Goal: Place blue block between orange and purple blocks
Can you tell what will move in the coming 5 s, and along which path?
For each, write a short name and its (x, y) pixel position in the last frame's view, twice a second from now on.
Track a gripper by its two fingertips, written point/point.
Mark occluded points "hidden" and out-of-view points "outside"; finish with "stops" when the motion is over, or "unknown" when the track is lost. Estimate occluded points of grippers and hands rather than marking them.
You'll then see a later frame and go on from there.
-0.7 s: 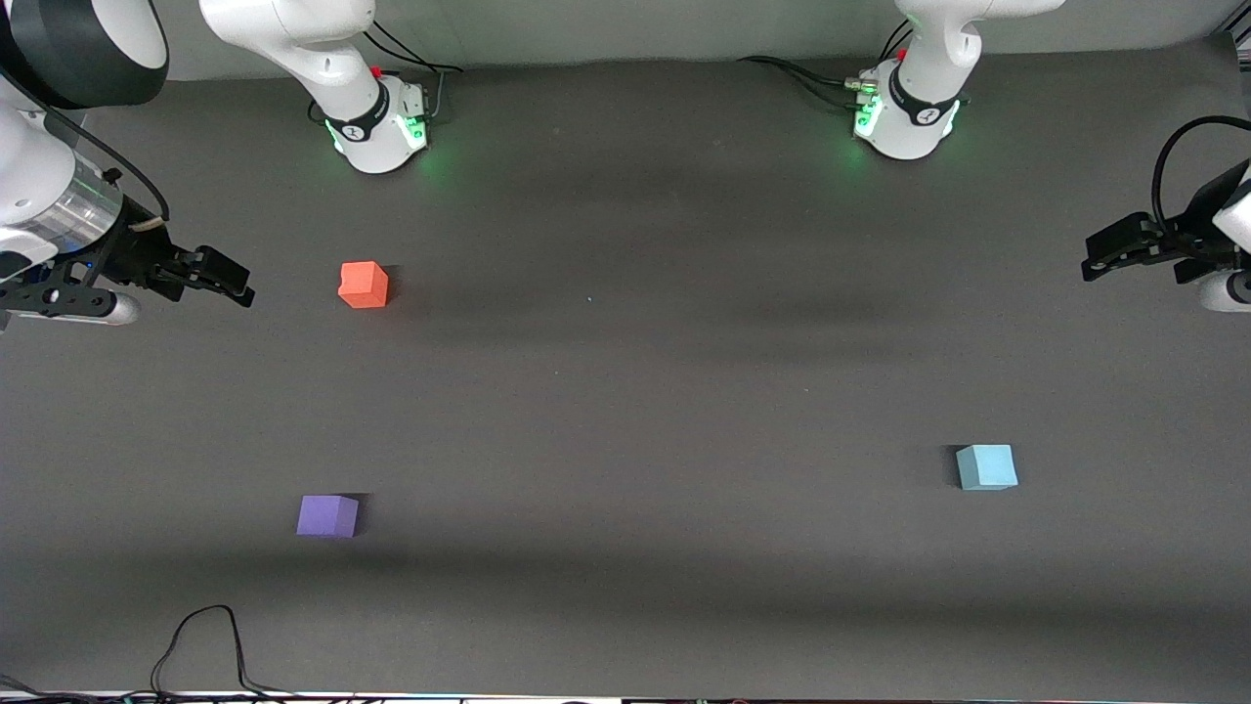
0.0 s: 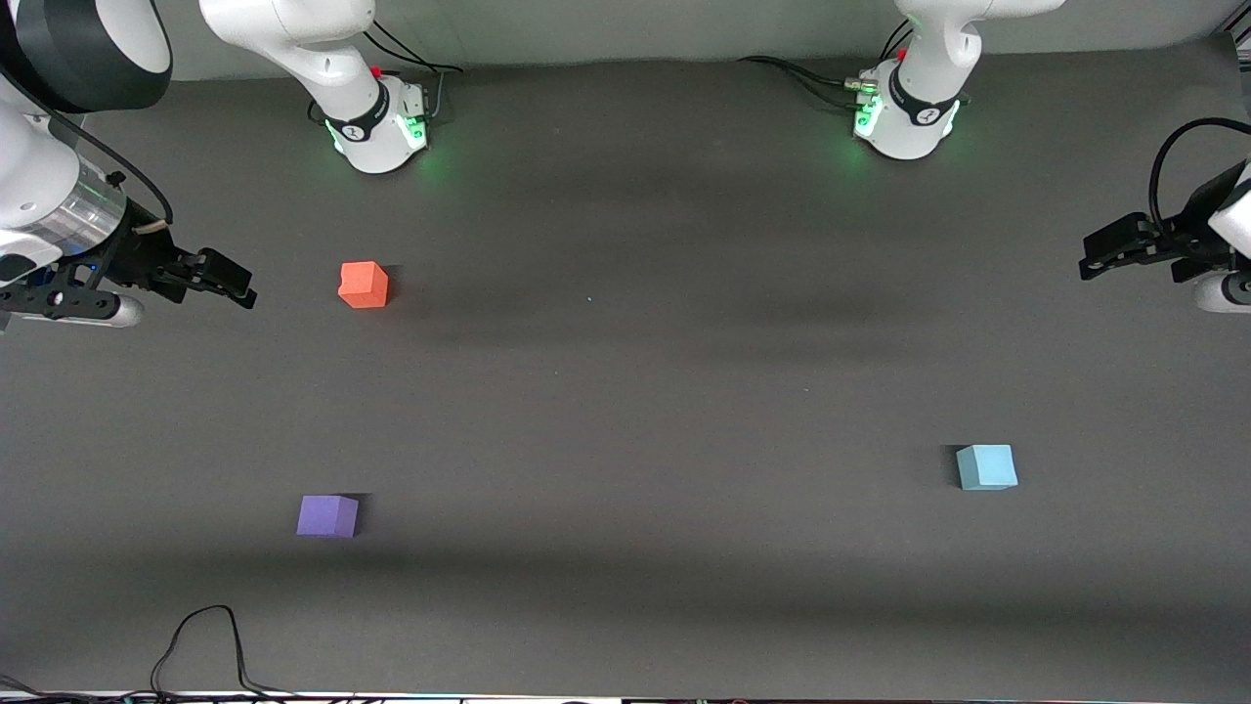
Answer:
light blue block: (987, 465) (987, 465) (987, 465) (987, 465) (987, 465) (986, 465) (1008, 463) (1032, 460) hidden hidden hidden
robot's left gripper: (1086, 272)/(1172, 274) (1095, 300)/(1180, 303) (1089, 354)/(1170, 355) (1025, 432)/(1092, 433) (977, 462)/(1035, 463) (958, 472)/(1012, 473) (972, 476)/(1003, 477) (1029, 443)/(1066, 443) (808, 391)/(846, 385) (609, 357)/(641, 354) (587, 362)/(615, 360)

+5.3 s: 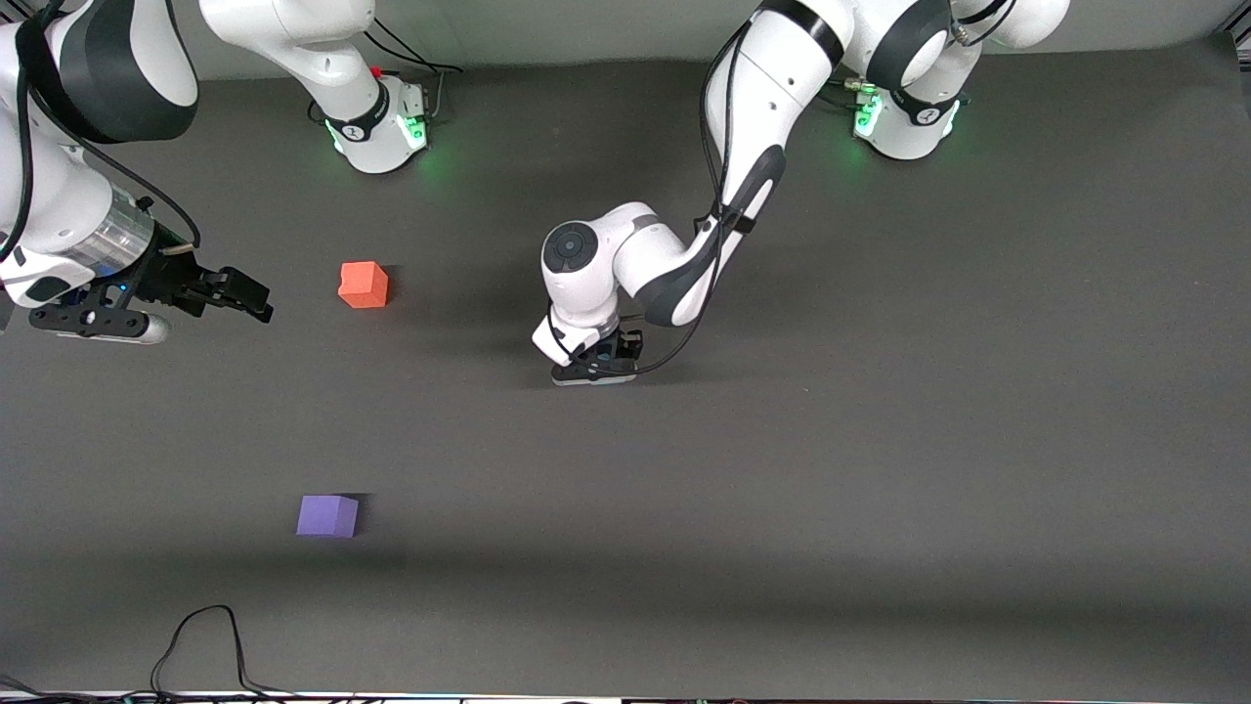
light blue block: hidden hidden (606, 360) (606, 360) (606, 360) (606, 360) hidden hidden (420, 385) (348, 393) (352, 397)
robot's left gripper: (590, 368)/(618, 365) (578, 369)/(629, 364) (683, 422)/(746, 412) (957, 442)/(1026, 431) (1100, 377)/(1179, 371) (1086, 316)/(1170, 314) (1078, 302)/(1163, 301) (1081, 296)/(1166, 295) (1080, 295)/(1165, 294) (1081, 291)/(1167, 291) (1088, 290)/(1177, 291)
robot's right gripper: (205, 310)/(267, 316) (206, 311)/(268, 316) (243, 319)/(306, 320) (409, 334)/(474, 330) (537, 365)/(594, 362) (574, 375)/(625, 375) (578, 366)/(627, 367) (574, 372)/(602, 374) (425, 386)/(458, 387) (324, 397)/(352, 399) (335, 400)/(362, 401)

